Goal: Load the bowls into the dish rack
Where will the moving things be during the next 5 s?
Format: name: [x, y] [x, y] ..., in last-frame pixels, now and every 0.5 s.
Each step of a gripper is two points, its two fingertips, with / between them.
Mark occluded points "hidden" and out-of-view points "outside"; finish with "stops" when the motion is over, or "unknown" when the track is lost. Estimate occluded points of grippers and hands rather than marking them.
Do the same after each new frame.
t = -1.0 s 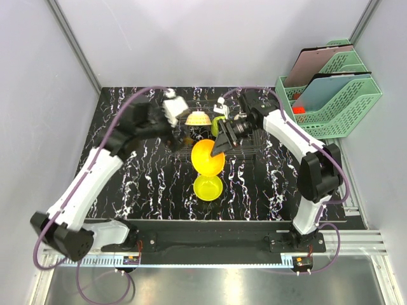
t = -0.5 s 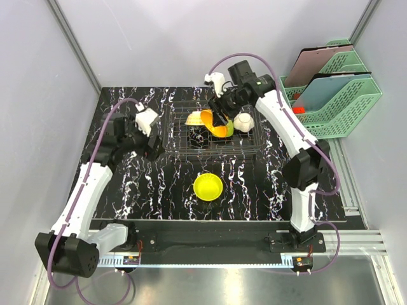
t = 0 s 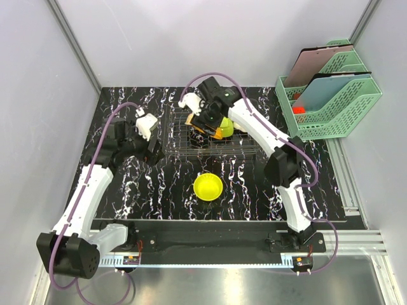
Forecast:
orange bowl: [205, 126] [202, 136] [198, 138] stops
round yellow-green bowl: [208, 187] [208, 187] [208, 187] [208, 187] [208, 187] [208, 187] [207, 187] [203, 188] [198, 168] [194, 161] [196, 154]
robot's left gripper: [148, 142]/[164, 155] [148, 143]/[164, 156] [149, 145]/[165, 158] [150, 146]/[165, 160] [160, 151]/[172, 165] [191, 169]/[198, 185] [199, 171]/[204, 180] [201, 180]/[201, 180] [197, 154]/[197, 154] [193, 146]/[193, 146] [193, 140]/[193, 140]
robot's right gripper: [208, 134]/[213, 122] [202, 143]/[204, 130] [199, 146]/[199, 131] [196, 144]/[198, 123] [197, 144]/[200, 123] [237, 119]/[250, 100] [239, 146]/[251, 128] [239, 145]/[251, 128] [227, 150]/[235, 139] [215, 142]/[216, 144] [209, 146]/[209, 151]

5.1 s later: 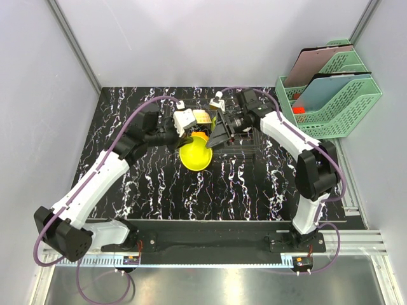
round yellow-green bowl: [196, 153] [196, 154] [196, 152] [204, 141] [235, 128] [247, 133] [242, 136] [238, 139] [238, 141] stops
robot's left gripper: [193, 140]/[193, 140] [194, 141]/[194, 141] [189, 129]/[199, 149] [148, 119]/[165, 134] [146, 136]/[163, 150] [147, 138]/[164, 152] stops
robot's right gripper: [207, 147]/[207, 152] [203, 151]/[203, 155] [202, 150]/[202, 154] [208, 133]/[211, 135] [231, 128]/[242, 124] [242, 136]/[254, 128] [238, 142]/[246, 131] [236, 145]/[245, 132] [229, 151]/[241, 135] [228, 152]/[240, 136] [231, 133]/[243, 115]

